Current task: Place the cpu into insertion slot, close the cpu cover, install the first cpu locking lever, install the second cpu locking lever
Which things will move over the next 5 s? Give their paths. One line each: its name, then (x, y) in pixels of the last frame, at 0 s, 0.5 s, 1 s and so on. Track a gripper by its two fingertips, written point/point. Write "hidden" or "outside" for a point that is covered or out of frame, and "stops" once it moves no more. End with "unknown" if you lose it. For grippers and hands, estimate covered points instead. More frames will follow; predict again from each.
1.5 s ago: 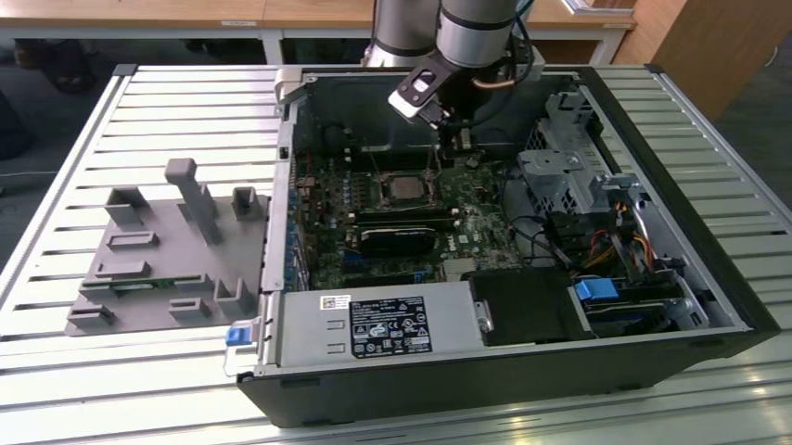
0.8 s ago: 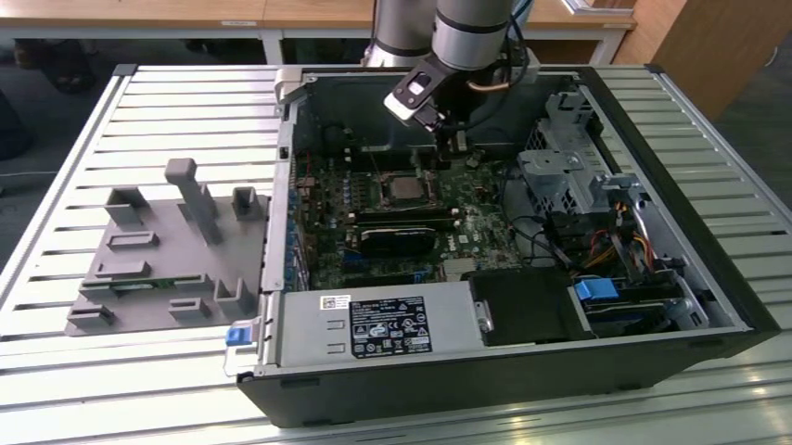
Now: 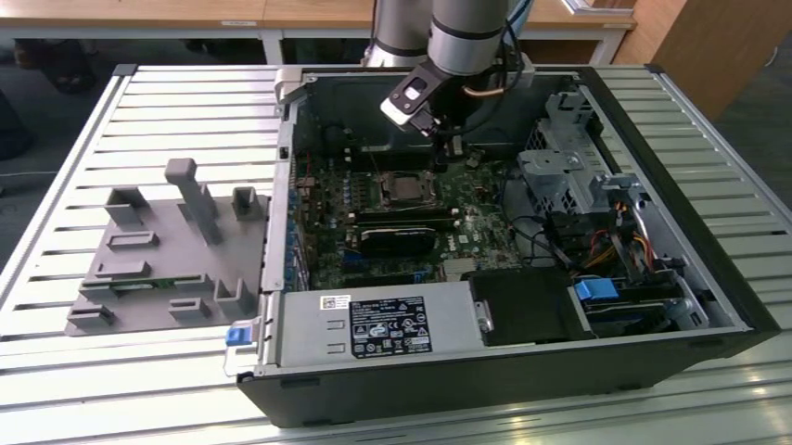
metal cpu locking lever: (436, 187) (432, 187) (428, 187) (425, 187) (420, 188) (415, 190) (412, 193) (410, 196) stops
gripper: (437, 178)/(437, 178) (428, 180)/(428, 179) (424, 181)/(424, 181) (422, 183)/(422, 183) (415, 185)/(415, 184) (405, 187)/(405, 186) (401, 189)/(401, 189) (396, 191)/(396, 191) stops

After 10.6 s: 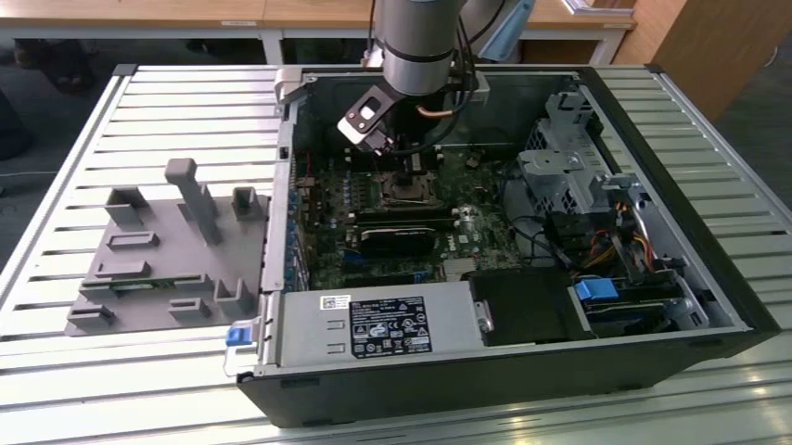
gripper: (403, 191)/(403, 191) (403, 191)/(403, 191) (403, 190)/(403, 190) (404, 189)/(403, 189) (404, 187)/(404, 187) (404, 182)/(404, 182) (406, 175)/(405, 175) (407, 167)/(407, 166) stops

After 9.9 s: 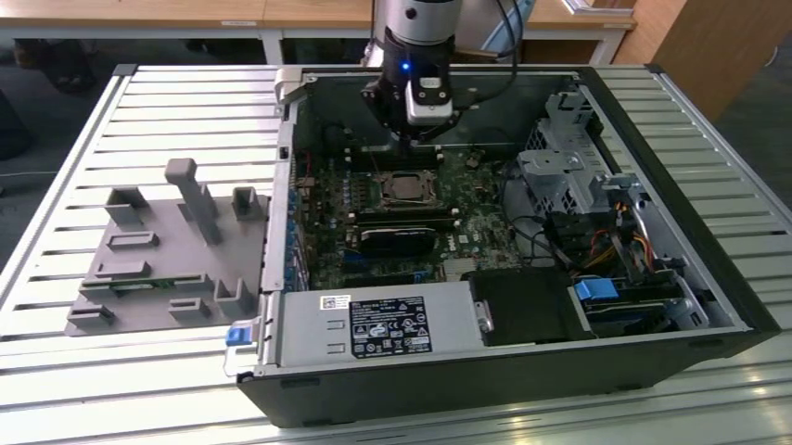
gripper: (404, 163)/(403, 163) (403, 163)/(403, 163) (400, 163)/(400, 163) (400, 164)/(400, 163) (401, 164)/(400, 164) (401, 164)/(400, 164) (401, 164)/(400, 164) (401, 164)/(400, 164) (392, 165)/(392, 165) (381, 166)/(381, 166) (375, 165)/(375, 165)

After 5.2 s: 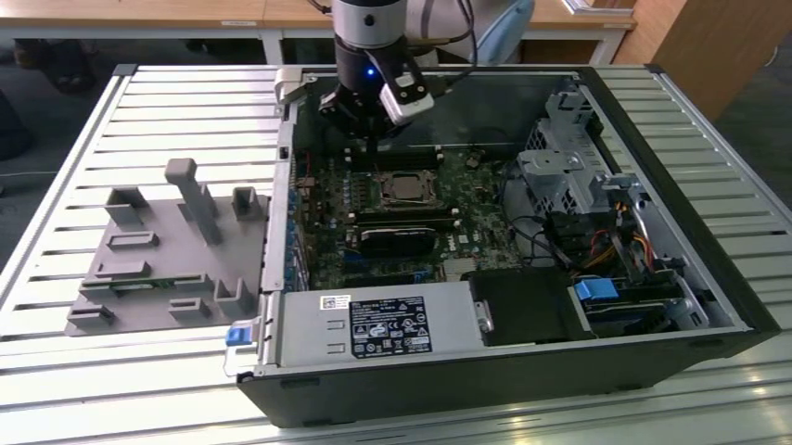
gripper: (373, 165)/(373, 165) (366, 164)/(366, 164) (362, 163)/(361, 163) (360, 160)/(359, 160) (358, 158)/(357, 158) (359, 157)/(359, 157) (367, 157)/(367, 157) (379, 156)/(379, 156) (386, 156)/(386, 156) stops

